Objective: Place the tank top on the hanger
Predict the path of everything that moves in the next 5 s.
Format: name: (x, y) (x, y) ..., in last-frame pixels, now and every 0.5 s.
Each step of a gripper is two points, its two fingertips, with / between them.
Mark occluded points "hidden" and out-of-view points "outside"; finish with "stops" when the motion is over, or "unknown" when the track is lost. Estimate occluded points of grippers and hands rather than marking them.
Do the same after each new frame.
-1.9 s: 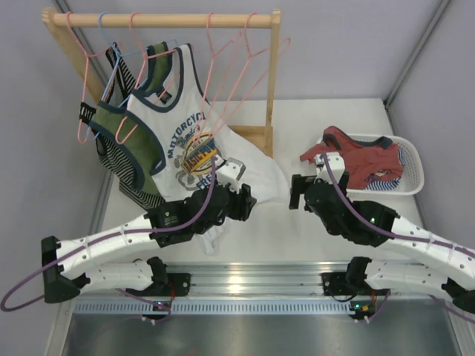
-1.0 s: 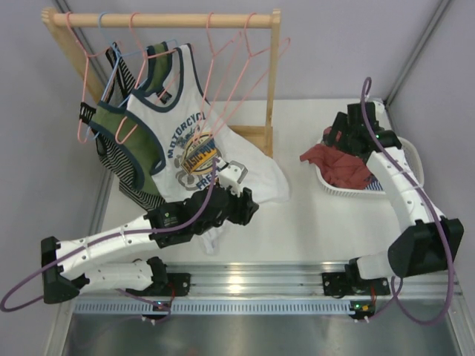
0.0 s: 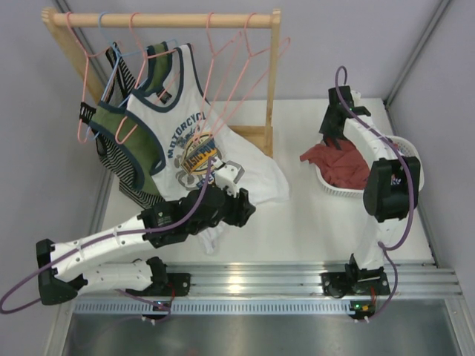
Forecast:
red tank top: (355, 159) (355, 159) (351, 152) (327, 159) (310, 187) (311, 189) (311, 190) (310, 188) (300, 173) (285, 146) (292, 201)
robot's left gripper: (241, 201)/(254, 208) (240, 202)/(252, 209) (242, 201)/(254, 207) (253, 192)/(266, 198) (258, 184)/(274, 190) (281, 194)/(296, 203) (289, 185)/(304, 197) (297, 182)/(297, 182) (264, 103)/(264, 103) (233, 84)/(233, 84) (250, 177)/(250, 177)
robot's right gripper: (327, 134)/(338, 137) (332, 133)/(333, 134) (344, 117)/(345, 117) (380, 90)/(380, 90) (353, 110)/(354, 111) (351, 113)/(351, 113) (348, 115)/(349, 115) (349, 115)/(349, 115) (362, 91)/(363, 92) (379, 70)/(380, 70) (331, 144)/(332, 144)

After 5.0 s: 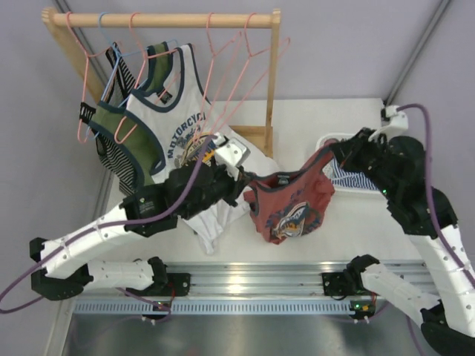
red tank top: (292, 201) (283, 215) stops
robot's left gripper: (250, 177)/(250, 177) (245, 215)/(245, 215) (243, 218)/(252, 222) (244, 209)/(253, 215) (223, 111)/(236, 116) (190, 67)/(206, 69) (197, 76)/(210, 78) (203, 87)/(215, 89) (210, 87)/(221, 91) (211, 94)/(218, 96) (210, 94)/(210, 94)
robot's right gripper: (331, 144)/(332, 144) (301, 201)/(302, 201) (302, 194)/(307, 195) (296, 188)/(308, 190) stops

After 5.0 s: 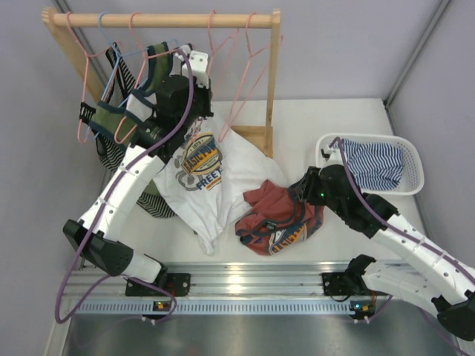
pink wire hanger: (213, 75) (206, 62) (194, 74) (189, 130) (197, 176) (214, 197) (223, 205) (239, 216) (240, 212) (239, 206) (246, 211)
robot's left gripper: (209, 93)/(210, 93) (204, 83)/(204, 83) (193, 97)/(193, 97) (184, 153)/(184, 153) (193, 194)/(193, 194) (208, 216)/(208, 216) (214, 221)/(214, 221) (228, 232)/(228, 232) (229, 228)/(229, 229) (228, 221)/(228, 221) (235, 227)/(235, 227)
robot's right gripper: (297, 188)/(306, 188) (299, 187)/(307, 187) (299, 187)/(308, 187) (299, 185)/(308, 185) (299, 187)/(308, 186) (301, 193)/(307, 193) (302, 205)/(307, 204) (302, 207)/(306, 207) (307, 205)/(307, 205) stops

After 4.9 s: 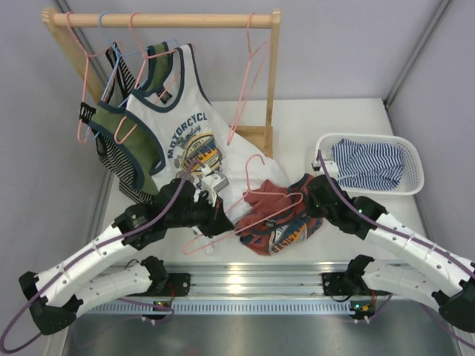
pink wire hanger: (245, 211) (257, 212) (266, 212) (271, 211) (269, 211) (270, 213) (274, 211) (284, 212) (293, 213) stops
robot's left gripper: (234, 226)/(234, 226) (243, 226)/(243, 226) (253, 226)/(253, 226) (258, 225)/(258, 225) (256, 225)/(257, 225) (256, 228)/(256, 228) (262, 226)/(262, 226) (276, 223)/(276, 224) (280, 226)/(281, 226) stops
robot's right gripper: (307, 203)/(308, 203) (306, 202)/(306, 202) (306, 202)/(307, 201) (307, 205)/(316, 204) (310, 204)/(315, 204) (310, 201)/(311, 201) (299, 196)/(300, 196) (300, 196)/(301, 196) (298, 194)/(309, 193) (283, 189)/(295, 186) (285, 191)/(293, 189)

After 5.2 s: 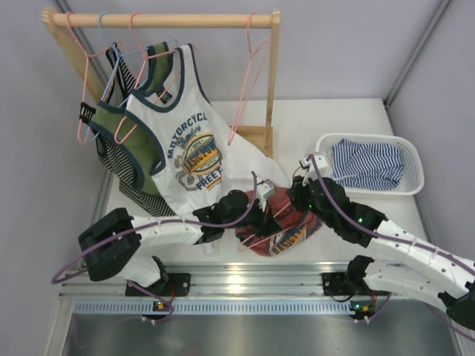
pink wire hanger: (293, 214) (292, 213) (293, 212) (295, 211) (296, 211) (297, 211) (298, 209) (300, 204) (301, 200) (300, 198) (299, 197)
robot's left gripper: (282, 228)/(282, 228) (280, 226)/(282, 228) (255, 202)/(264, 206) (226, 217)/(235, 219) (229, 233)/(241, 235) (238, 234)/(248, 236) (241, 231)/(241, 231) (237, 224)/(237, 224) (241, 217)/(241, 217) (246, 215)/(246, 215) (264, 198)/(264, 198)
robot's right gripper: (288, 190)/(293, 188) (291, 189)/(292, 189) (293, 188)/(294, 187) (298, 188)/(299, 187) (301, 187)/(301, 187) (301, 188)/(302, 187) (301, 187)/(302, 187) (309, 181)/(310, 181) (317, 177)/(318, 177) (319, 173)/(320, 173) (307, 172)/(308, 172)

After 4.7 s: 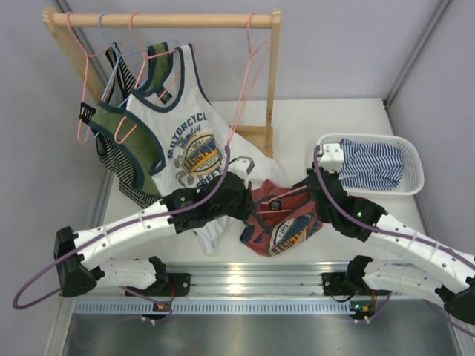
red tank top: (283, 217) (284, 217) (284, 216) (284, 216) (284, 216) (284, 215) (283, 215) (283, 213) (282, 213) (280, 212) (276, 208)
pink wire hanger: (300, 197) (298, 197) (292, 194) (290, 193) (288, 192) (287, 190) (284, 188) (278, 189) (270, 190) (258, 192) (243, 189)
robot's left gripper: (254, 206)/(254, 206) (266, 191)/(266, 191) (266, 188)/(266, 188) (250, 182)/(263, 189) (246, 195)/(256, 205) (247, 196)/(257, 207) (251, 195)/(259, 203) (255, 203)/(256, 204) (247, 207)/(248, 208) (240, 212)/(241, 213) (233, 215)/(234, 215)
robot's right gripper: (315, 171)/(316, 171) (304, 172)/(305, 172) (296, 169)/(297, 168) (293, 167)/(294, 167) (292, 165)/(293, 165) (291, 164)/(292, 164) (287, 162)/(288, 161) (279, 162)/(280, 161) (263, 168)/(285, 159) (275, 160)/(309, 151) (285, 156)/(321, 149)

